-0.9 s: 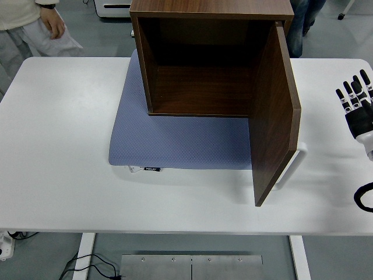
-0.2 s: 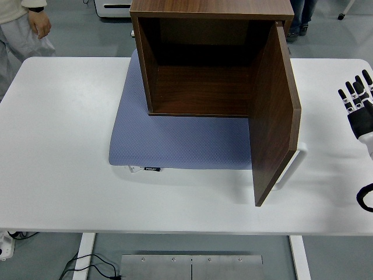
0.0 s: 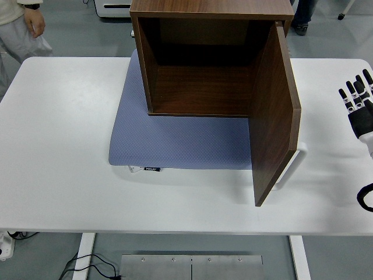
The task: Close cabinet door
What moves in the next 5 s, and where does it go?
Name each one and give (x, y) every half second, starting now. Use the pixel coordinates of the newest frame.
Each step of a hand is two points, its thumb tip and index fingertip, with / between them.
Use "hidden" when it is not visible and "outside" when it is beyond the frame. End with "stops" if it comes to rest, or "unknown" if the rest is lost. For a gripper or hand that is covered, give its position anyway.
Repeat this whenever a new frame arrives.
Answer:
wooden cabinet door with white handle: (274, 114) (274, 114) (274, 114) (274, 114) (274, 114) (274, 114) (274, 114) (274, 114) (274, 114) (267, 113) (248, 108)
right black and white robot hand: (356, 82)/(364, 70) (356, 82)/(364, 69) (358, 80)/(367, 67) (369, 87)/(372, 72) outside outside (353, 167)/(351, 124) (334, 172)/(330, 129) (304, 176)/(303, 134) (281, 171)/(280, 130) (263, 162)/(251, 120)
human hand on the left: (33, 32)/(34, 37) (16, 29)/(17, 34) outside outside outside outside outside outside outside outside outside

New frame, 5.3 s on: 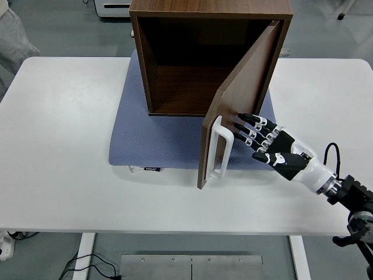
wooden cabinet door with white handle: (236, 102) (221, 91) (212, 78) (210, 73) (209, 68) (209, 66) stops
right black and white robot hand: (253, 155)/(240, 114) (241, 140)/(229, 101) (220, 130)/(209, 94) (205, 123)/(192, 87) (191, 110)/(181, 76) (190, 90)/(183, 59) (197, 87)/(191, 56) (208, 89)/(201, 57) (261, 106)/(252, 72) (311, 103)/(308, 73) (341, 95)/(343, 75)

